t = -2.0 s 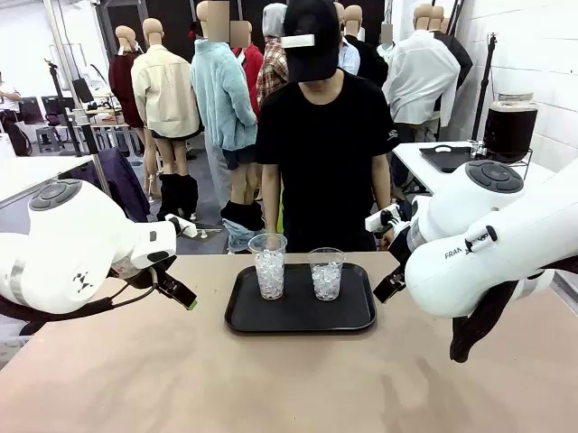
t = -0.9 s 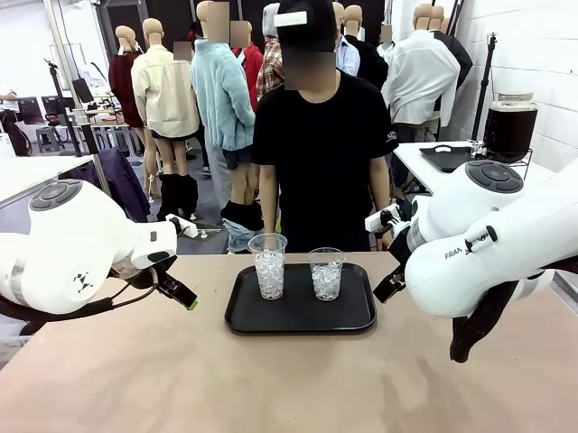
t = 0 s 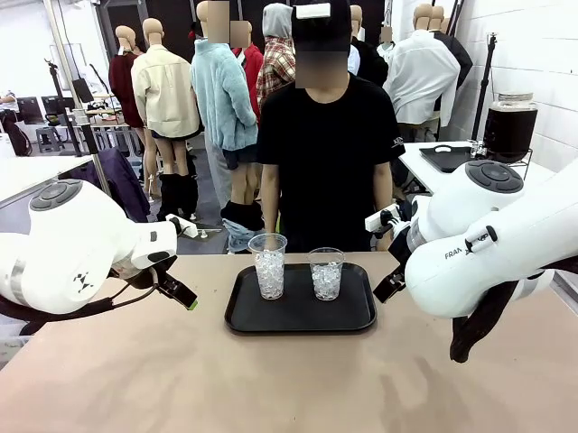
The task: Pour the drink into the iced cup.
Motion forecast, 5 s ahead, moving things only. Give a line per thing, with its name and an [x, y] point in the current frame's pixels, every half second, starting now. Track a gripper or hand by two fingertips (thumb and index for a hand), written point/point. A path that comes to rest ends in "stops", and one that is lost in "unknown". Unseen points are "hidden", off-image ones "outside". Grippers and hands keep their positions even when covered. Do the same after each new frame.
hand on the left: [275, 254]/[271, 262] [272, 255]/[267, 263] [271, 255]/[266, 263] [270, 255]/[266, 263] [270, 255]/[265, 263] [269, 255]/[265, 263] [266, 255]/[262, 263] [257, 258]/[253, 266] [257, 259]/[252, 267] [254, 259]/[249, 267] [267, 257]/[263, 265]
hand on the right: [377, 247]/[381, 255] [373, 247]/[378, 255] [378, 242]/[382, 251] [384, 236]/[388, 246] [377, 226]/[380, 240] [347, 210]/[350, 232] [335, 204]/[338, 228] [327, 203]/[331, 228] [324, 205]/[329, 231] [326, 203]/[330, 228] [336, 201]/[339, 226]
robot's right gripper: [410, 278]/[381, 298] [410, 278]/[381, 298] [410, 278]/[381, 298] [410, 278]/[381, 298] [410, 278]/[381, 298] [410, 278]/[381, 298] [410, 278]/[381, 298] [411, 278]/[382, 298] [411, 278]/[381, 298] [407, 276]/[379, 298] [411, 260]/[397, 287]

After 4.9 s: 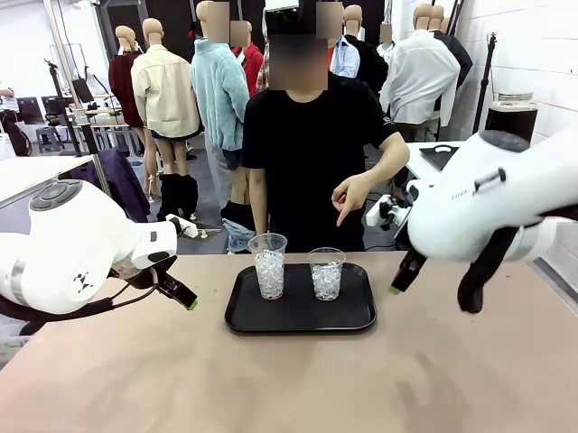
robot's right gripper: [406, 266]/[389, 292] [393, 246]/[394, 274] [382, 247]/[389, 275] [380, 253]/[391, 278] [360, 258]/[368, 280] [347, 268]/[349, 289] [339, 268]/[342, 288] [330, 271]/[334, 291] [324, 268]/[328, 288] [322, 270]/[326, 290] [319, 274]/[321, 287]

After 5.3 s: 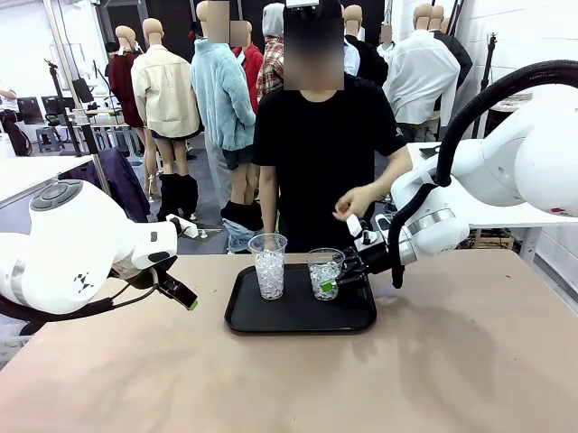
short clear plastic cup with ice: [325, 273] [325, 273] [326, 272] [342, 249] [363, 219] [368, 215] [367, 216] [366, 215] [366, 214] [367, 213] [357, 209]
hand on the right: [336, 211]/[339, 219] [371, 240]/[376, 249] [376, 244]/[380, 253] [375, 245]/[380, 254] [374, 246]/[380, 254] [369, 239]/[376, 251] [353, 223]/[367, 246] [345, 221]/[363, 243] [348, 222]/[363, 239] [349, 221]/[361, 238] [338, 216]/[348, 231]
robot's right gripper: [319, 274]/[322, 287] [319, 274]/[322, 287] [319, 274]/[322, 287] [331, 250]/[334, 264] [357, 219]/[360, 232] [360, 216]/[363, 228] [360, 216]/[363, 228] [359, 216]/[362, 228] [360, 215]/[363, 227] [360, 214]/[363, 228] [366, 209]/[371, 227]

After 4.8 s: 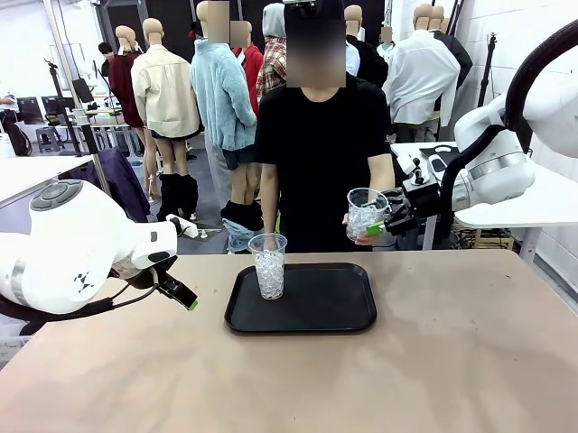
short clear plastic cup with ice: [365, 214] [345, 203] [357, 187] [357, 179] [349, 178] [347, 177] [396, 166] [418, 159] [435, 160] [448, 165] [456, 168]
hand on the left: [275, 253]/[271, 262] [274, 254]/[269, 262] [266, 256]/[261, 264] [255, 258]/[250, 266] [259, 258]/[254, 266] [256, 260]/[252, 268] [299, 256]/[294, 265] [354, 254]/[349, 263] [418, 221]/[416, 228] [454, 179]/[455, 186] [468, 160]/[470, 167]
hand on the right: [344, 219]/[355, 238] [330, 210]/[338, 221] [341, 195]/[351, 202] [340, 187]/[353, 192] [332, 185]/[345, 191] [331, 183]/[342, 189] [382, 169]/[395, 174] [406, 164]/[420, 167] [424, 165]/[438, 169] [438, 169]/[451, 173] [446, 172]/[459, 176]
robot's right gripper: [363, 211]/[368, 229] [382, 207]/[386, 225] [396, 225]/[400, 242] [397, 224]/[401, 241] [397, 223]/[401, 241] [397, 223]/[401, 241] [397, 223]/[401, 241] [401, 232]/[403, 250] [421, 241]/[408, 257] [440, 247]/[417, 261] [444, 247]/[418, 258]

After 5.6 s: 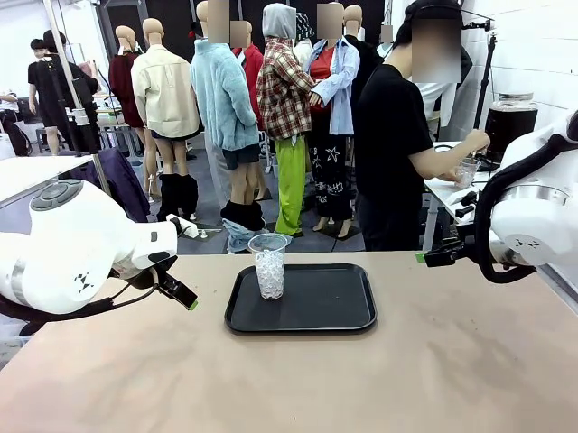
short clear plastic cup with ice: [465, 172] [466, 172] [466, 172] [466, 172] [466, 172] [466, 173] [465, 173] [447, 165] [448, 161] [454, 158] [459, 156]
hand on the left: [484, 136]/[489, 143] [486, 135]/[490, 143] [488, 135]/[491, 143] [488, 135]/[491, 143] [488, 135]/[491, 143] [485, 136]/[488, 143] [478, 139]/[481, 145] [477, 140]/[482, 146] [467, 151]/[470, 157] [454, 163]/[455, 171] [441, 176]/[440, 184]
hand on the right: [455, 176]/[469, 179] [456, 176]/[470, 179] [458, 178]/[471, 179] [458, 178]/[471, 179] [458, 178]/[471, 179] [458, 178]/[470, 179] [457, 180]/[470, 180] [437, 164]/[451, 167] [433, 159]/[444, 161] [432, 155]/[441, 156] [431, 151]/[437, 151]

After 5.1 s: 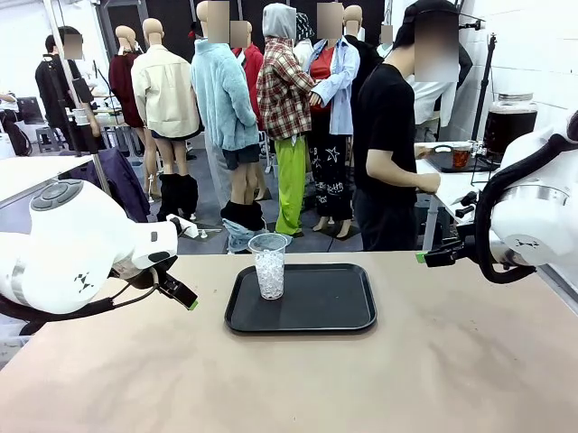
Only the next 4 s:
hand on the left: [439, 179]/[437, 187] [405, 217]/[400, 224] [330, 240]/[325, 247] [298, 246]/[294, 253] [295, 246]/[291, 253] [297, 247]/[293, 254] [308, 249]/[303, 256] [289, 252]/[285, 260] [265, 232]/[262, 239]
hand on the right: [431, 151]/[436, 150] outside [406, 219]/[411, 225] [399, 236]/[403, 243] [398, 241]/[402, 249] [399, 244]/[403, 251] [406, 249]/[410, 257] [390, 253]/[395, 261] [376, 253]/[380, 261]

